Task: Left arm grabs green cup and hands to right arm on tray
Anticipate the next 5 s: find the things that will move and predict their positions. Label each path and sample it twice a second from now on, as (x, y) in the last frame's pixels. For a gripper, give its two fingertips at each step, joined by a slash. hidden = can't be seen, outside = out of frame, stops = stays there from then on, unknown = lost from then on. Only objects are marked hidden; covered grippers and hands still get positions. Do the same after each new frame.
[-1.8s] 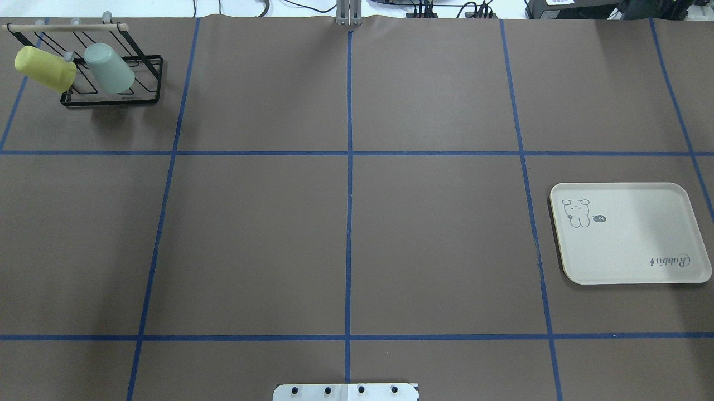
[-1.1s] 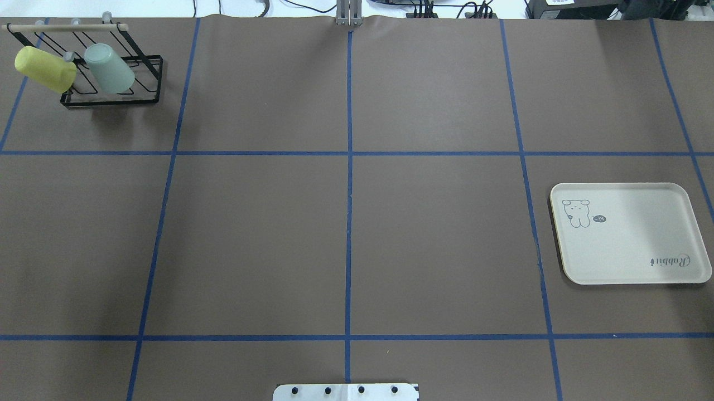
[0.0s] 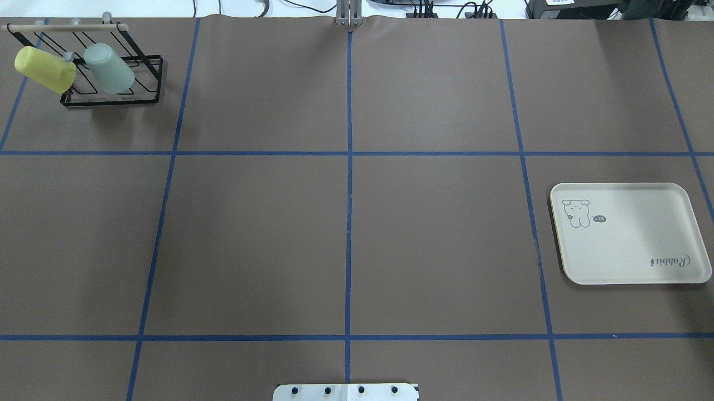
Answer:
pale green cup: (109, 68) (109, 68) (109, 68) (109, 68) (109, 68) (109, 68) (110, 68) (113, 69) (106, 62) (91, 46) (66, 35)
robot's left gripper: outside (42, 46)/(79, 58) (61, 34)/(100, 44) (77, 39)/(117, 50) (86, 46)/(124, 58) (88, 49)/(127, 61) (87, 51)/(125, 63) (92, 55)/(122, 64) (89, 49)/(116, 57) (70, 31)/(98, 40) (45, 20)/(72, 26)

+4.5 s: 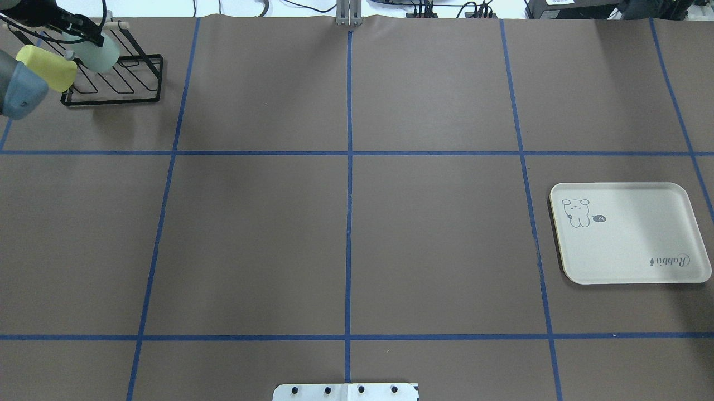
pale green cup: (93, 47) (68, 36) (77, 27) (110, 29) (164, 43) (217, 59) (264, 79) (284, 102) (301, 122) (316, 136) (331, 151)
robot's left gripper: (72, 32)/(100, 40) (45, 21)/(73, 28) (49, 12)/(77, 13) (91, 19)/(118, 15) (139, 37)/(166, 27) (201, 51)/(229, 33) (242, 78)/(268, 54) (263, 103)/(287, 77) (275, 126)/(301, 100) (288, 142)/(315, 116) (304, 151)/(332, 125)
robot's right gripper: outside outside outside (677, 137)/(706, 129) (615, 124)/(640, 124) (550, 119)/(564, 128) (494, 136)/(488, 149) (433, 138)/(409, 157) (401, 124)/(373, 148) (393, 124)/(365, 149) (391, 123)/(363, 148)

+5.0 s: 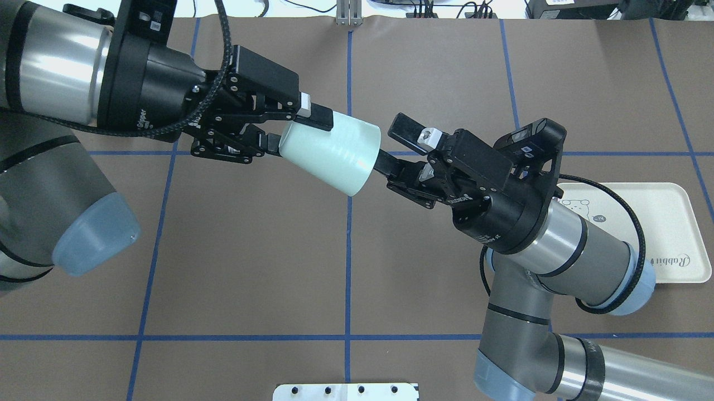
pale green cup: (331, 151) (339, 155) (343, 157) (346, 149) (361, 133) (382, 115) (402, 97) (456, 89) (534, 88) (604, 117) (644, 140)
robot's left gripper: (305, 152)/(333, 126) (316, 157)/(345, 132) (317, 157)/(345, 132) (316, 155)/(347, 128) (309, 129)/(346, 99) (306, 124)/(343, 95) (305, 120)/(342, 91) (294, 120)/(330, 97) (241, 119)/(282, 112) (130, 100)/(174, 107) (6, 94)/(52, 113)
robot's right gripper: (391, 123)/(363, 148) (390, 122)/(362, 148) (371, 121)/(355, 137) (364, 123)/(356, 131) (363, 125)/(362, 126) (378, 102)/(378, 103) (392, 81)/(393, 82) (440, 66)/(441, 67) (519, 72)/(520, 73) (578, 107)/(579, 108) (622, 135)/(624, 135)

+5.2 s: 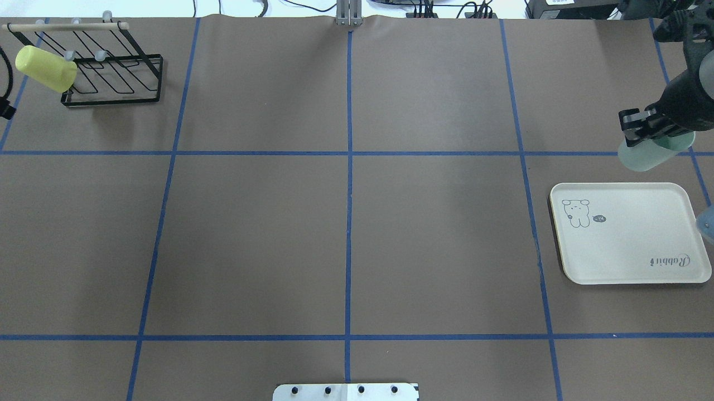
pale green cup: (655, 147) (665, 161) (675, 192) (640, 220) (636, 223) stops
robot's left gripper: outside/(15, 113) outside outside outside outside outside outside outside outside outside outside
robot's right gripper: (627, 141)/(629, 141) (637, 160)/(639, 160) (652, 194)/(653, 194) (618, 222)/(620, 222) (614, 225)/(615, 225) (614, 222)/(619, 222) (615, 206)/(655, 204) (686, 170)/outside outside outside outside

